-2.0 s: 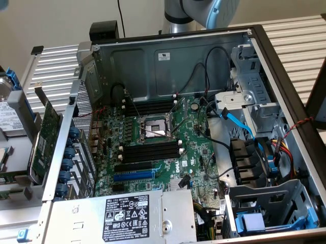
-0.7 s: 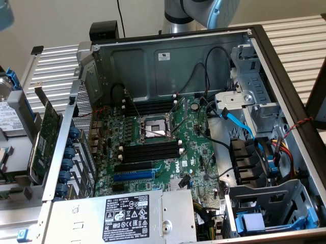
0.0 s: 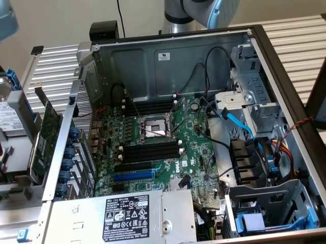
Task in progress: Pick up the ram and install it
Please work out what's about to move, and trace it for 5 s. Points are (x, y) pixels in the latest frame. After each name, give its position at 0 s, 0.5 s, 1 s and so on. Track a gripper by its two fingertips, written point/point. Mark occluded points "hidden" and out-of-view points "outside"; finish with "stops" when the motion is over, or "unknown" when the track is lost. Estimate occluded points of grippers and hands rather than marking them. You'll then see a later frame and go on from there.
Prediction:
green RAM stick: (1, 195) (1, 195) (1, 193) (1, 190) (0, 187) (0, 181) (0, 172) (0, 163) (0, 155) (0, 146) (0, 134)

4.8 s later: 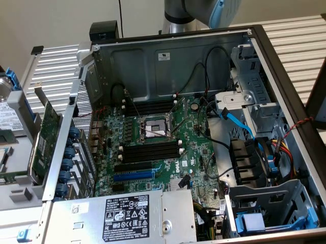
green RAM stick: (0, 139) (0, 127) (0, 115) (0, 104) (0, 93) (8, 90) (17, 89) (28, 88) (41, 87) (54, 86) (66, 85)
black robot gripper: outside outside outside outside (2, 91)/(3, 88) (14, 90)/(15, 87) (25, 88)/(26, 85) (37, 87)/(38, 84) (51, 85)/(52, 82) (64, 84)/(65, 81) (76, 83)/(77, 80)

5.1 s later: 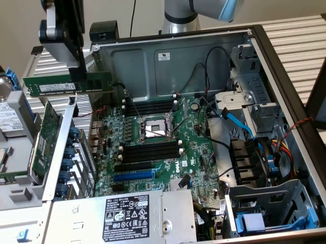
green RAM stick: (69, 84) (81, 83) (93, 80) (106, 76) (113, 71) (118, 66) (124, 61) (126, 59) (127, 58) (128, 57) (130, 56)
black robot gripper: (78, 82)/(79, 79) (91, 81)/(91, 78) (103, 79)/(104, 76) (116, 74)/(116, 71) (122, 70)/(123, 66) (128, 65)/(128, 62) (133, 60)/(133, 57) (135, 58)/(135, 55) (136, 57)/(136, 54) (137, 55)/(137, 52) (139, 55)/(139, 52)

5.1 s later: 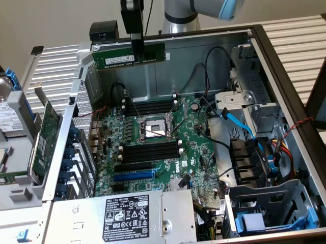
green RAM stick: (130, 56) (133, 58) (135, 60) (135, 60) (136, 60) (136, 62) (137, 62) (138, 64) (139, 68) (140, 72) (140, 75)
black robot gripper: (139, 55)/(139, 52) (142, 57)/(142, 54) (144, 58)/(144, 55) (145, 58)/(145, 55) (145, 59)/(145, 56) (145, 60)/(145, 57) (146, 60)/(146, 57) (147, 63)/(147, 60) (147, 66)/(147, 63) (148, 71)/(148, 68) (149, 74)/(149, 71)

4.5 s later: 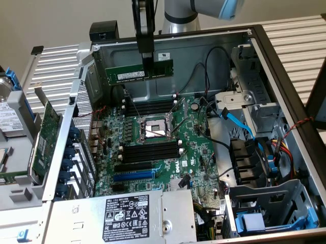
green RAM stick: (140, 72) (140, 75) (141, 78) (142, 82) (143, 85) (143, 88) (144, 90) (144, 91) (144, 93) (144, 96) (145, 100)
black robot gripper: (148, 71)/(148, 68) (149, 74)/(149, 71) (149, 77)/(149, 74) (150, 80)/(150, 77) (150, 83)/(150, 80) (151, 86)/(151, 83) (152, 88)/(152, 85) (152, 90)/(152, 87) (152, 92)/(152, 89) (152, 95)/(152, 92) (153, 98)/(153, 95)

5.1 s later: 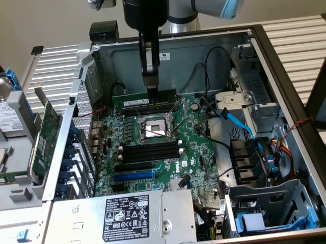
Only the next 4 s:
green RAM stick: (145, 100) (146, 103) (146, 105) (146, 105) (146, 106) (147, 107) (147, 108) stops
black robot gripper: (153, 99)/(153, 96) (154, 102)/(154, 98) (154, 103)/(154, 100) (154, 104)/(154, 101) (154, 104)/(154, 101) (155, 105)/(155, 102) (155, 107)/(155, 104) (155, 109)/(155, 106) (155, 110)/(155, 106)

